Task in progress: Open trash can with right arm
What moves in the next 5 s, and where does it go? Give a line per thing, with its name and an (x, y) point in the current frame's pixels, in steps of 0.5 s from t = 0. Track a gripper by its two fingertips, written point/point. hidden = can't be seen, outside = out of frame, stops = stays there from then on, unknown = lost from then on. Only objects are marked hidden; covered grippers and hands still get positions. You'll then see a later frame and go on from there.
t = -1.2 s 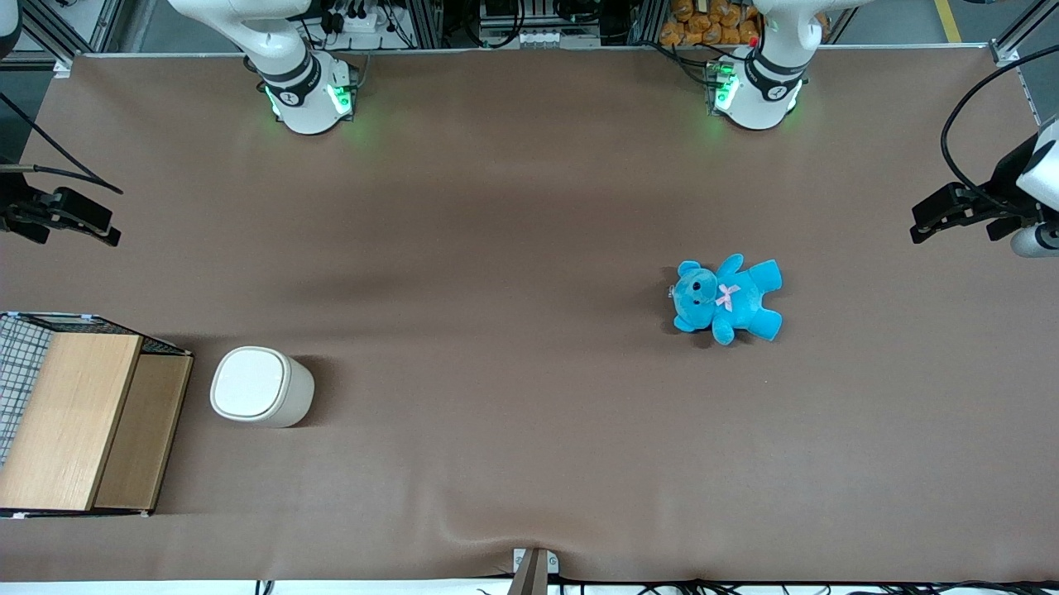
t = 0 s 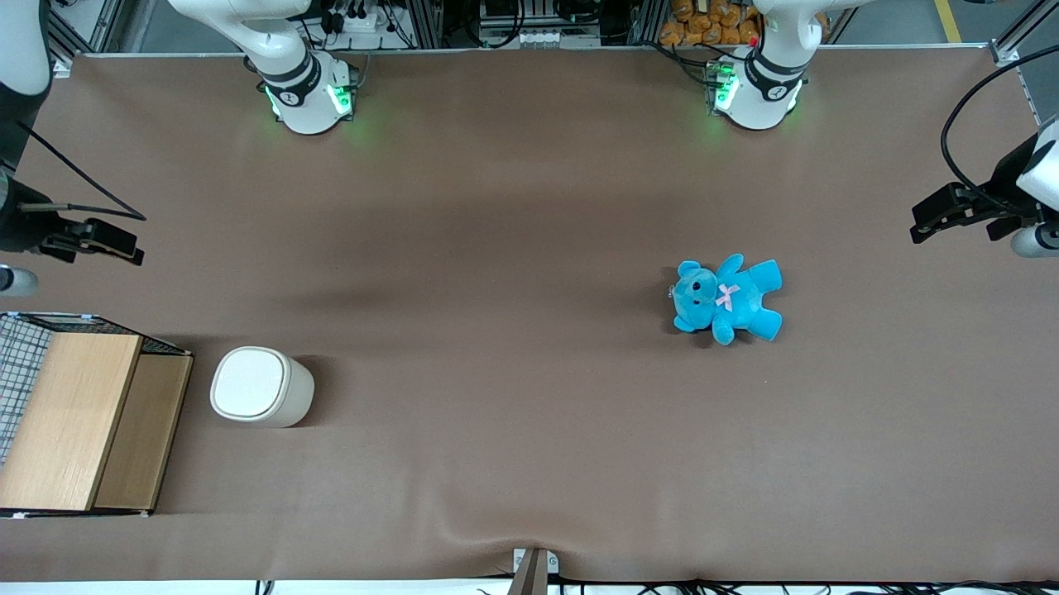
gripper: (79, 257)/(140, 259) (102, 285)/(149, 287) (144, 334)/(158, 335) (188, 359)/(188, 359) (200, 381)/(201, 381) (214, 387)/(214, 387) (222, 387)/(222, 387) (224, 387)/(225, 387) (223, 387)/(224, 387) (210, 371)/(211, 371) (174, 361)/(199, 362)

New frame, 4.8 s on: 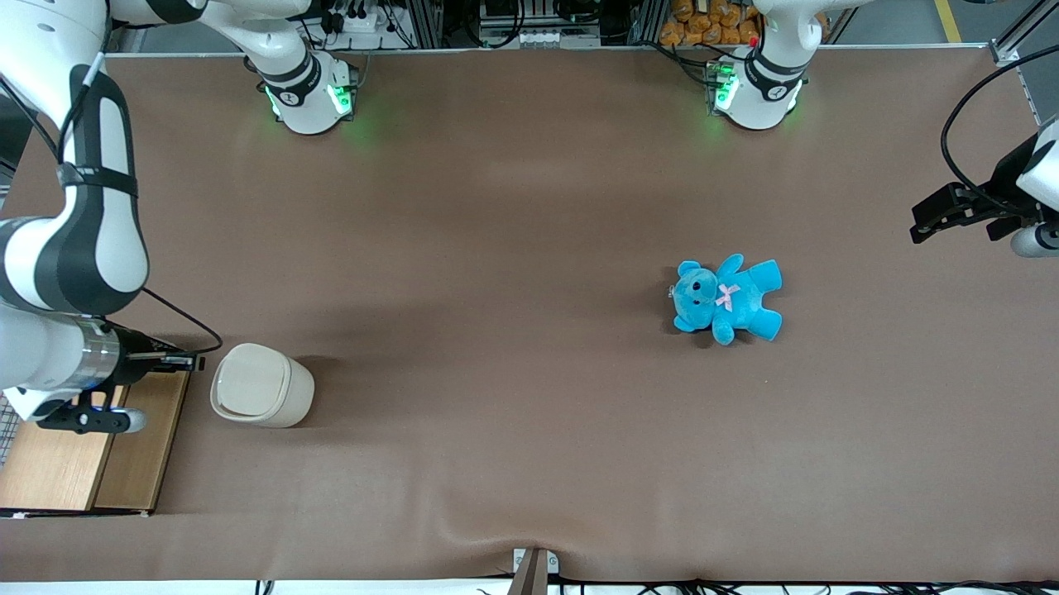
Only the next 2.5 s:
gripper: (194, 363)/(203, 363) (149, 347)/(197, 349) (82, 304)/(143, 305) (45, 255)/(109, 257) (43, 210)/(106, 212) (47, 211)/(111, 212)

